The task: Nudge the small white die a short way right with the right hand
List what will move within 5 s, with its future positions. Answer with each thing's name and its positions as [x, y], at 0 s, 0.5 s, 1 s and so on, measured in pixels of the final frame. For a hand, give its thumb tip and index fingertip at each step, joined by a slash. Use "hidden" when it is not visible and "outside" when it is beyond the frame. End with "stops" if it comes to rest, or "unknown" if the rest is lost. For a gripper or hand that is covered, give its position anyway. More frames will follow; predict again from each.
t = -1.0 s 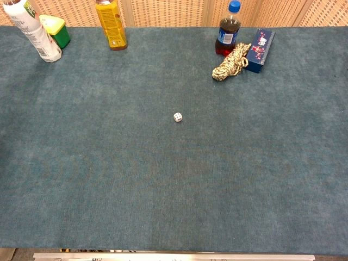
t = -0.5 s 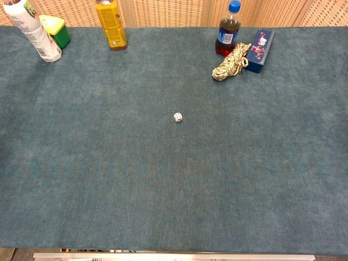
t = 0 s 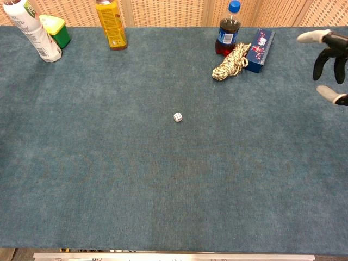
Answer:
small white die: [178, 117] [178, 117] [178, 117] [178, 117] [178, 117] [178, 117] [182, 124] [183, 125] [184, 125] [188, 127] [195, 130]
right hand: [318, 88]/[299, 39] [262, 80]/[231, 73] [217, 92]/[198, 94] [194, 100]/[181, 104] [184, 105]/[173, 109] [185, 110]/[175, 113] [190, 117]/[178, 121] [189, 115]/[177, 119] [189, 118]/[178, 122] [198, 118]/[185, 121] [211, 113]/[195, 114]

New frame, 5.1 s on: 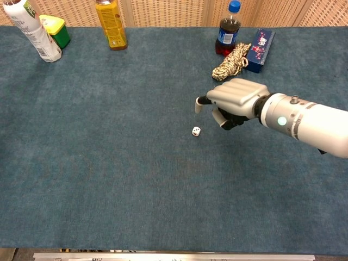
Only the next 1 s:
right hand: [214, 111]/[197, 112] [285, 79]/[270, 53] outside

